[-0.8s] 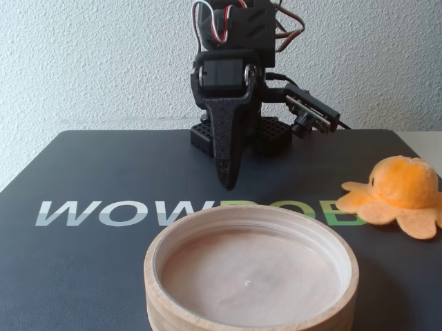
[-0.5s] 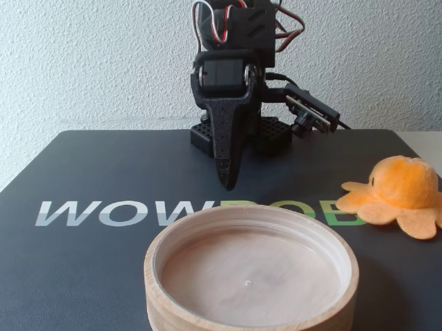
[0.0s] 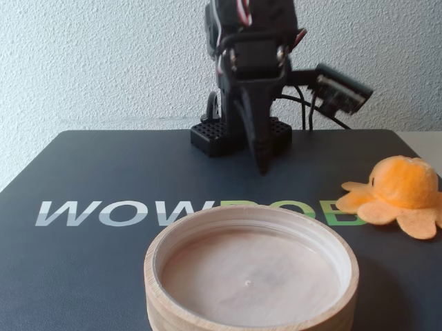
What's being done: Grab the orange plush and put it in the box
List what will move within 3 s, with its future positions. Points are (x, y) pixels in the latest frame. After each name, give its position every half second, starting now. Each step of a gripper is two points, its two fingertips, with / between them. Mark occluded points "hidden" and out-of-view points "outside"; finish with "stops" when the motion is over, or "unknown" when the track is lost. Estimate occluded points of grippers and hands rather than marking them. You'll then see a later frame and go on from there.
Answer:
orange octopus plush: (399, 197) (399, 197) (390, 188) (330, 169) (251, 197) (254, 269) (254, 269)
black robot gripper: (264, 174)/(262, 170) (392, 154)/(357, 151) (402, 167)/(381, 163) (358, 162)/(347, 161) (293, 130)/(275, 150) (300, 117)/(275, 153) (281, 139)/(275, 144)

